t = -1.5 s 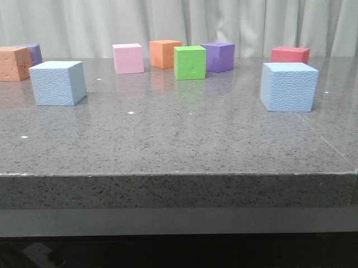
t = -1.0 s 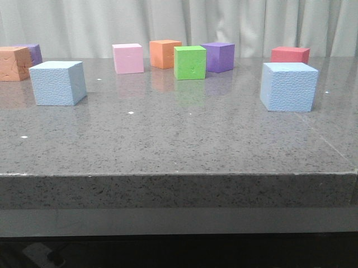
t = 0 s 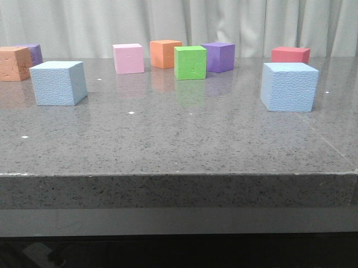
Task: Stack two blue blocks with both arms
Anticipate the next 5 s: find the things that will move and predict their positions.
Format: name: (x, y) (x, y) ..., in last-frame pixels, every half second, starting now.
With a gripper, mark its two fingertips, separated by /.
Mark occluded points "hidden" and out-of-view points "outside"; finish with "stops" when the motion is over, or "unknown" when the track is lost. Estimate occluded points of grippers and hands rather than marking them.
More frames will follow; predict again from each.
light blue foam block: (289, 87) (289, 87) (289, 87) (289, 87) (289, 87) (289, 87) (289, 87) (289, 87) (289, 86) (289, 83) (288, 74)
robot's right gripper: outside outside outside outside outside outside outside (276, 37)/(319, 40) (266, 45)/(310, 48) (261, 82)/(303, 85) (261, 70)/(295, 74)

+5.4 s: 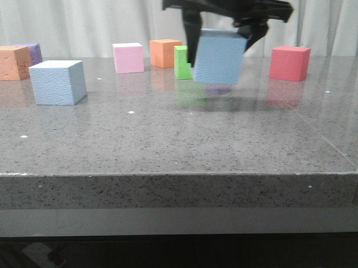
light blue foam block: (219, 56) (194, 76) (190, 82) (188, 85) stops
robot's left gripper: outside outside outside outside outside outside outside outside outside outside/(48, 12) (26, 52)/(68, 60)
robot's right gripper: (196, 52)/(230, 56) (174, 72)/(206, 75) (169, 68)/(207, 71) (192, 5)/(235, 7) outside outside outside stops

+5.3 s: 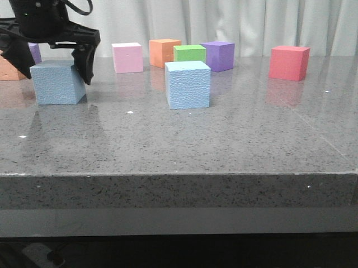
light blue foam block: (58, 83) (59, 82) (140, 34) (185, 23) (191, 38) (187, 44) (189, 45) stops
robot's left gripper: (36, 74)/(77, 78) (44, 81)/(76, 83) (96, 33)/(119, 38) (202, 6)/(209, 20) (190, 37)/(194, 52) (188, 36)/(193, 52) (184, 15)/(193, 32) outside outside outside outside

